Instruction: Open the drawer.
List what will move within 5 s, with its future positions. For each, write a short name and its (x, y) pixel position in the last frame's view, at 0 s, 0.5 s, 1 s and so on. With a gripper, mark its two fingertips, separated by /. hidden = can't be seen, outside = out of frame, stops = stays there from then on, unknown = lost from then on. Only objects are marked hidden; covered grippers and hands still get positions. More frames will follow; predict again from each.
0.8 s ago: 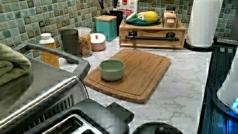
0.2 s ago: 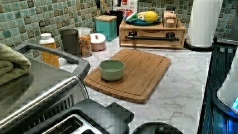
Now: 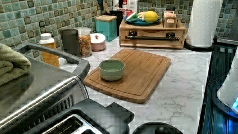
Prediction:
black robot gripper: (102, 10)/(121, 7) (116, 18)/(125, 15) (126, 21)/(130, 16) (132, 24)/(136, 19) (139, 28)/(141, 21) (143, 32)/(145, 24) (147, 37)/(148, 28) (149, 39)/(150, 31) (148, 41)/(150, 32) (146, 46)/(148, 37) (149, 51)/(148, 41)

